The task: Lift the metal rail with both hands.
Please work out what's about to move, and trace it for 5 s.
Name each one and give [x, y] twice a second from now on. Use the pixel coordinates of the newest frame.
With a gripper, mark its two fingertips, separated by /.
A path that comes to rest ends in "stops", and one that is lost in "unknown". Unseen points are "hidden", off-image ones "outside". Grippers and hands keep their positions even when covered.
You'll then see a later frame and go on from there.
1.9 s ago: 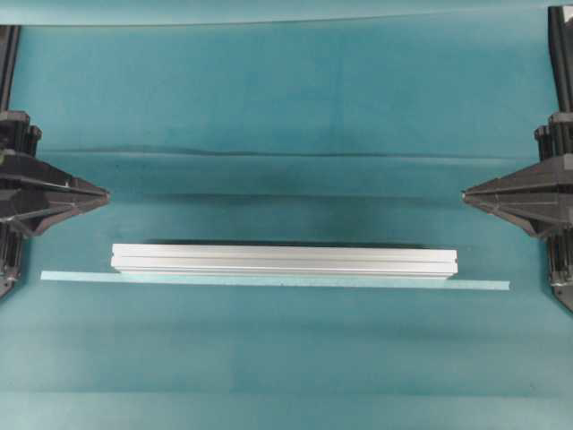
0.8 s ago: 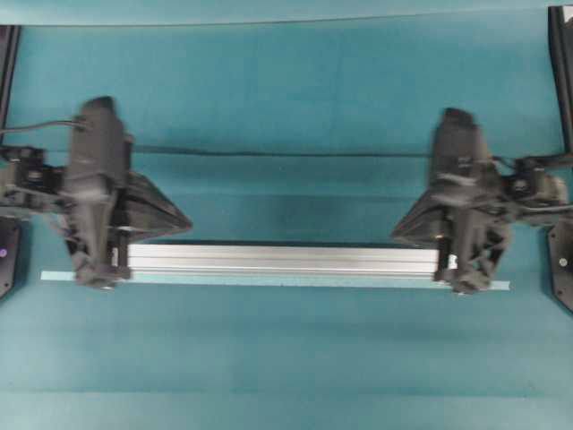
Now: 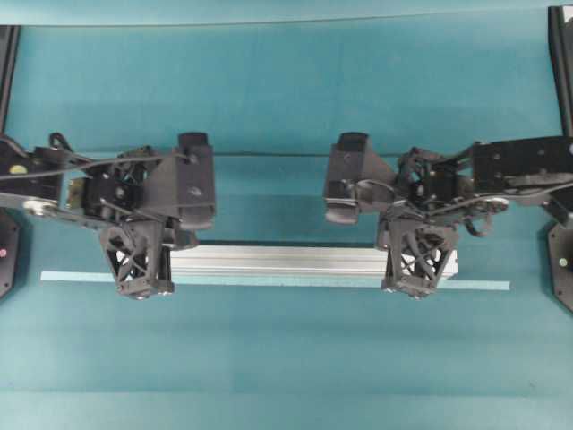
silver metal rail: [284, 261] [284, 261] [284, 261] [284, 261] [284, 261] [284, 261] [284, 261] [284, 262] [283, 260] [283, 253] [290, 239]
robot's left gripper: [209, 246]/[209, 246] [205, 247]/[205, 252] [208, 230]/[206, 291] [221, 240]/[218, 297] [225, 234]/[222, 289] [222, 239]/[218, 292] [224, 243]/[221, 289] [221, 257]/[220, 277] [221, 257]/[220, 277] [217, 245]/[216, 266] [218, 230]/[218, 253]
robot's right gripper: [374, 251]/[374, 248] [366, 256]/[366, 248] [358, 285]/[361, 228] [361, 288]/[364, 232] [359, 291]/[363, 237] [359, 294]/[363, 241] [360, 291]/[364, 245] [364, 281]/[365, 259] [361, 281]/[363, 259] [368, 271]/[370, 247] [382, 261]/[384, 234]

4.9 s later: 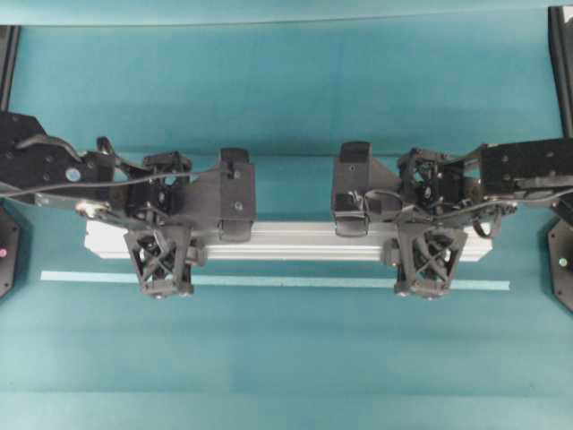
silver metal rail: [288, 241] [294, 230] [299, 220] [302, 203] [302, 195] [301, 190] [300, 185] [295, 203] [289, 226] [282, 244] [279, 251]
robot's left gripper: [218, 233]/[217, 256] [220, 222]/[219, 246] [219, 208]/[219, 235] [217, 189]/[217, 218] [210, 172]/[210, 203] [211, 170]/[210, 201] [209, 170]/[209, 201] [221, 194]/[221, 222] [219, 221]/[219, 245] [214, 233]/[214, 255] [217, 242]/[217, 263]
robot's right gripper: [380, 262]/[381, 236] [391, 253]/[392, 225] [402, 251]/[401, 220] [412, 239]/[411, 206] [411, 228]/[409, 191] [412, 225]/[410, 188] [411, 225]/[410, 188] [405, 245]/[402, 212] [382, 263]/[380, 235] [370, 271]/[369, 245] [363, 274]/[362, 249]

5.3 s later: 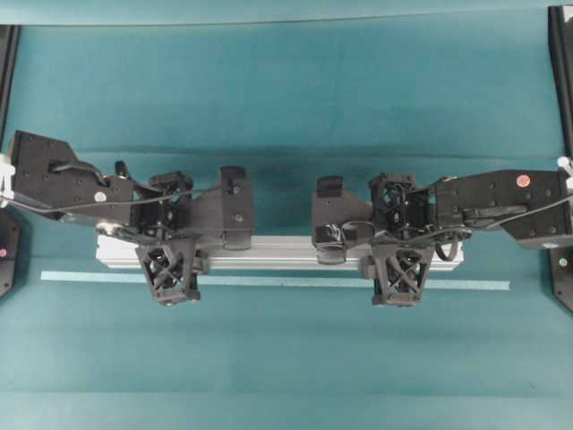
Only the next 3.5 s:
robot's left gripper: [212, 244]/[213, 265] [217, 245]/[218, 265] [221, 246]/[222, 266] [227, 252]/[228, 272] stops
robot's right gripper: [362, 273]/[361, 249] [362, 274]/[362, 251] [361, 276]/[361, 253] [364, 276]/[364, 253] [364, 277]/[364, 254] [361, 280]/[362, 257] [361, 281]/[362, 259] [366, 306]/[370, 256]

